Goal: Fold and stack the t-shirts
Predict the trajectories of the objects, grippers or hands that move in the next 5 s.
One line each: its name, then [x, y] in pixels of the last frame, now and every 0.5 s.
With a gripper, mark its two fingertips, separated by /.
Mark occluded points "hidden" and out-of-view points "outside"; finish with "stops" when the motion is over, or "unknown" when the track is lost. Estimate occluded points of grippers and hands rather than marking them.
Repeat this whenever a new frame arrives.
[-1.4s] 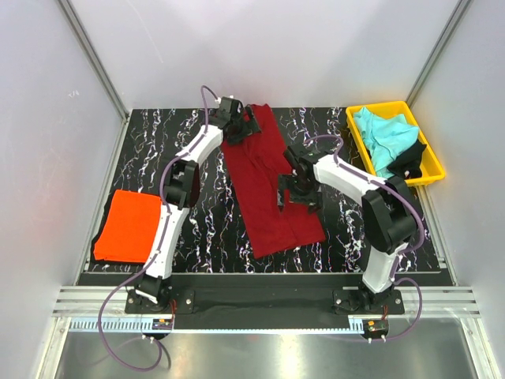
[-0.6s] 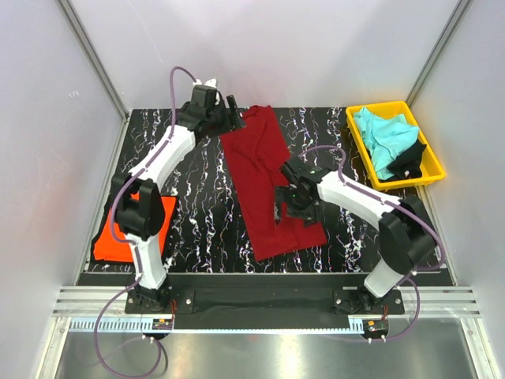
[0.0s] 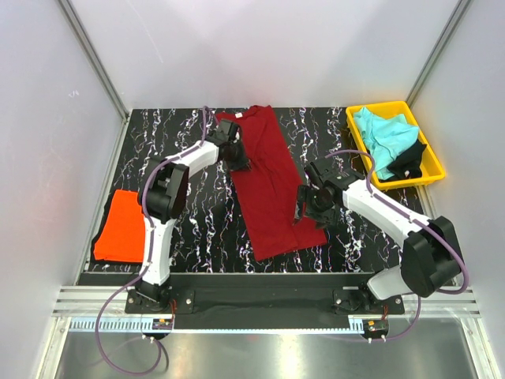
left gripper: [251, 167]/[245, 162] [257, 166]/[251, 160] [263, 164]/[257, 158] [266, 159]/[258, 147] [259, 153]/[244, 125] [233, 199]/[216, 170] [230, 242]/[213, 217] [237, 254]/[221, 231] [242, 257]/[227, 236] [236, 262]/[232, 254] [235, 264]/[233, 260]
right gripper: [294, 224]/[320, 227] [291, 223]/[315, 227] [287, 222]/[310, 226] [283, 222]/[305, 225] [277, 227]/[298, 231] [258, 243]/[282, 246] [289, 246]/[308, 253] [301, 250]/[318, 257] [302, 253]/[318, 259] [304, 256]/[311, 260] [305, 259]/[309, 262]

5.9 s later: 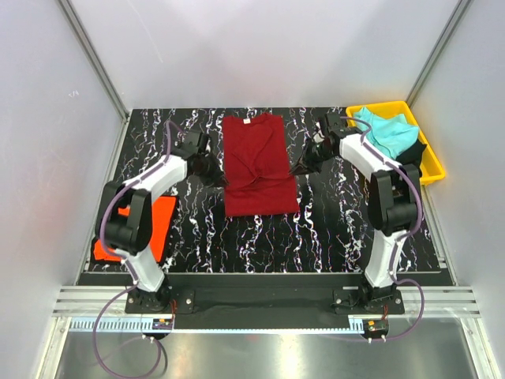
dark red t-shirt: [257, 167] [257, 165] [257, 164] [256, 162] [256, 161] [256, 161] [256, 161] [256, 160] [256, 159] stops
left gripper: [228, 185]/[226, 181] [228, 178]/[226, 174] [227, 174]/[226, 170] [226, 170]/[224, 166] [225, 167]/[223, 162] [230, 166]/[222, 152] [242, 176]/[233, 155] [243, 164]/[233, 144] [240, 146]/[226, 125] [238, 150]/[222, 131] [235, 159]/[219, 142]
right gripper: [290, 171]/[294, 174] [290, 167]/[294, 170] [289, 164]/[293, 167] [288, 160]/[292, 163] [288, 157]/[292, 161] [293, 160]/[304, 166] [276, 170]/[289, 174] [274, 161]/[287, 165] [282, 145]/[295, 150] [280, 150]/[290, 156] [278, 159]/[284, 165]

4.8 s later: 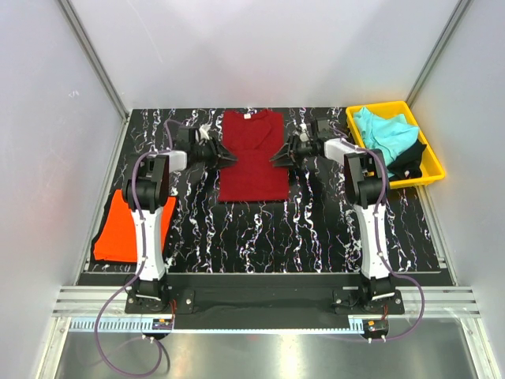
dark red t-shirt: [253, 157] [252, 156] [252, 156] [252, 158] [252, 164] [253, 170] [253, 176] stops
left gripper: [238, 160]/[223, 146] [233, 157]/[214, 137] [229, 184]/[212, 163] [231, 195]/[215, 177] [233, 197]/[218, 178] [235, 200]/[220, 180] [233, 203]/[215, 179] [222, 229]/[204, 214] [223, 225]/[209, 218] [221, 227]/[223, 219] [223, 227]/[226, 218]
right gripper: [270, 160]/[276, 166] [287, 157]/[294, 165] [257, 177]/[263, 183] [268, 197]/[272, 204] [275, 196]/[281, 203] [282, 195]/[289, 202] [297, 202]/[308, 213] [294, 220]/[304, 233] [291, 217]/[301, 230] [287, 211]/[295, 223] [286, 211]/[293, 222]

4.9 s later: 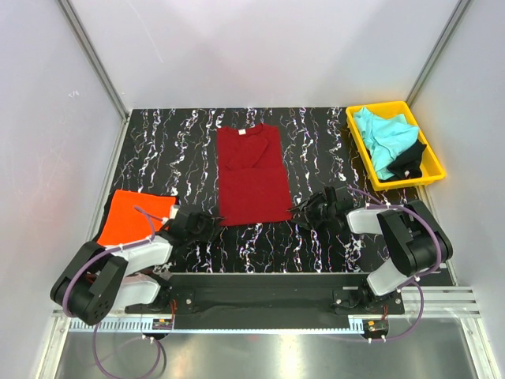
dark red t-shirt: [252, 176] [252, 176] [252, 176] [253, 188] [256, 206] [252, 219] [254, 207] [253, 197] [256, 190] stops
left gripper: [223, 227]/[226, 218] [223, 227]/[226, 219] [226, 227]/[225, 223] [220, 235]/[218, 231] [212, 250]/[211, 246] [205, 257]/[203, 253] [212, 212]/[210, 208] [222, 168]/[220, 164] [230, 155]/[228, 152] [223, 138]/[212, 119] [232, 143]/[214, 120]
right gripper: [286, 211]/[294, 222] [285, 211]/[292, 221] [286, 215]/[290, 220] [291, 229]/[294, 233] [289, 250]/[293, 254] [285, 262]/[289, 266] [290, 216]/[294, 220] [290, 182]/[294, 186] [293, 173]/[297, 176] [304, 159]/[314, 166] [294, 161]/[306, 168]

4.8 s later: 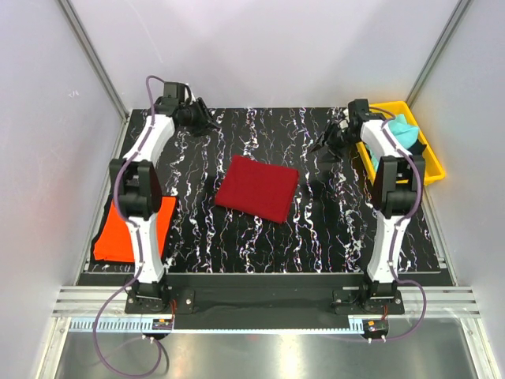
left gripper: [219, 128]/[203, 101] [248, 160]/[227, 142] [245, 158]/[228, 144] [235, 152]/[222, 137] [223, 150]/[208, 130] [230, 168]/[211, 144] [242, 188]/[224, 164] [241, 195]/[224, 173] [238, 194]/[221, 171] [246, 197]/[229, 173] [252, 201]/[234, 177]
right gripper: [309, 152]/[324, 161] [276, 172]/[285, 176] [277, 168]/[285, 173] [283, 158]/[291, 166] [294, 157]/[304, 166] [281, 180]/[291, 187] [261, 201]/[269, 204] [277, 210]/[284, 213] [293, 206]/[303, 210] [295, 186]/[306, 190] [293, 192]/[307, 196]

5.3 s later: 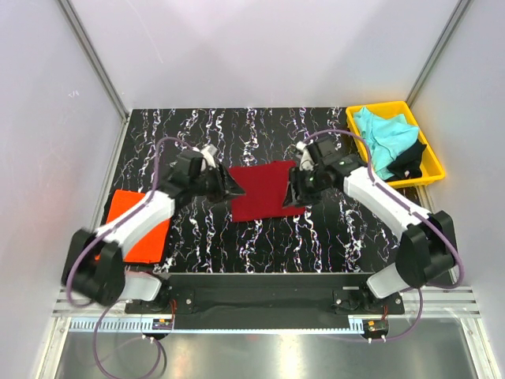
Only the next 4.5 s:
left gripper: [245, 193]/[225, 169] [226, 203]/[198, 180] [215, 203]/[186, 181] [208, 196]/[183, 168] [190, 197]/[164, 172] [189, 198]/[162, 174] [196, 201]/[168, 178] [208, 196]/[178, 175] [234, 190]/[205, 169] [240, 178]/[217, 161]
right gripper: [283, 205]/[301, 205] [254, 221]/[276, 237] [246, 243]/[266, 258] [254, 237]/[274, 234] [243, 238]/[261, 235] [239, 224]/[255, 220] [237, 216]/[247, 213] [241, 208]/[249, 206] [248, 201]/[255, 199] [252, 195]/[258, 193]

